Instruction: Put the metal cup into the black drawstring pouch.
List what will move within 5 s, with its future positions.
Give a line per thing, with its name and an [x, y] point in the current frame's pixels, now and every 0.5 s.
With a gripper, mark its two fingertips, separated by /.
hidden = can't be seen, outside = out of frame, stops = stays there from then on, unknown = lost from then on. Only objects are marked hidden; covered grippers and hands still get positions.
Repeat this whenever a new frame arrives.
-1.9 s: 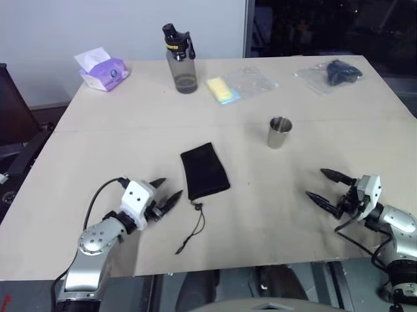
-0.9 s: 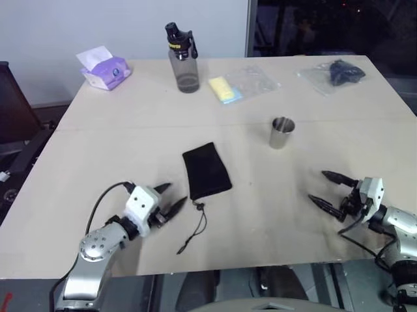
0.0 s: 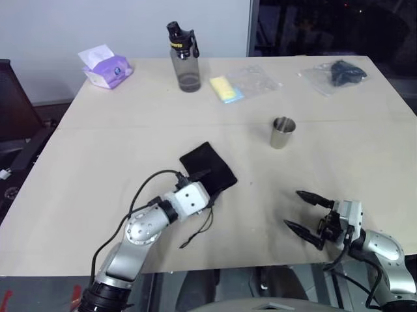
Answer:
metal cup: [282, 133] [282, 133] [282, 133] [288, 136] [294, 139] [253, 143] [243, 147] [238, 146] [234, 146] [229, 147] hidden
black drawstring pouch: [208, 171] [207, 166] [211, 158] [213, 153] [215, 150] [215, 149] [212, 148] [208, 147] [207, 144] [207, 140] [222, 130]
left gripper: [210, 170]/[221, 190] [205, 179]/[208, 183] [211, 165]/[214, 169] [212, 158]/[215, 161] [213, 151]/[216, 155] [219, 149]/[222, 152] [220, 148]/[222, 151] [223, 146]/[225, 149] [228, 138]/[231, 141] [234, 129]/[237, 133] [242, 131]/[245, 134]
right gripper: [283, 220]/[296, 191] [284, 218]/[297, 190] [284, 159]/[305, 133] [285, 148]/[302, 130] [287, 148]/[298, 137] [243, 156]/[255, 147] [233, 159]/[243, 151] [227, 156]/[235, 150] [224, 158]/[231, 152] [220, 160]/[227, 153] [232, 145]/[238, 138]

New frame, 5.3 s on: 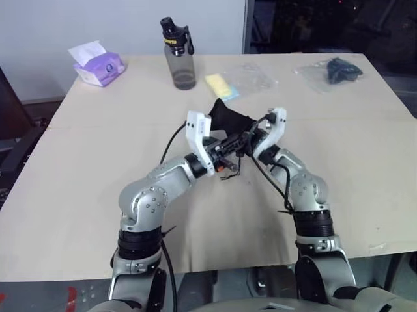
black drawstring pouch: [232, 123] [234, 130] [236, 138] [243, 143] [246, 141] [244, 140] [244, 139] [249, 134] [254, 122] [248, 118] [241, 118]
left gripper: [245, 133]/[248, 136] [244, 133]/[246, 136] [248, 130]/[250, 133] [238, 125]/[241, 128] [239, 123]/[242, 126] [237, 123]/[240, 126] [229, 124]/[238, 126] [218, 121]/[236, 123] [219, 81]/[241, 96] [233, 52]/[255, 77] [246, 60]/[260, 77]
right gripper: [240, 135]/[246, 127] [230, 139]/[237, 132] [229, 150]/[239, 138] [241, 154]/[260, 124] [240, 170]/[257, 150] [229, 181]/[240, 169] [248, 159]/[253, 153] [282, 109]/[285, 106] [282, 39]/[286, 32] [262, 27]/[266, 20] [250, 28]/[253, 21]

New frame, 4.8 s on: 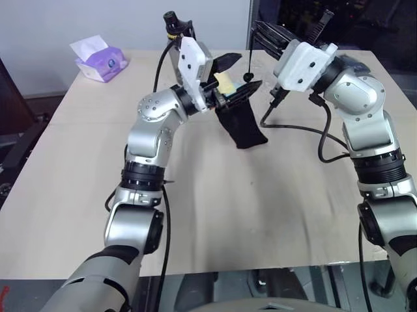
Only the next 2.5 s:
black drawstring pouch: [241, 120] [240, 116] [260, 125] [282, 144] [275, 140] [269, 136]
left gripper: [242, 55]/[263, 81] [251, 66]/[257, 73] [227, 77]/[237, 84] [200, 87]/[216, 96] [176, 138]/[193, 149] [170, 172]/[186, 185]
right gripper: [251, 29]/[255, 22] [247, 27]/[250, 19] [266, 0]/[270, 0] [287, 0]/[290, 0] [301, 79]/[319, 68] [302, 145]/[322, 132]

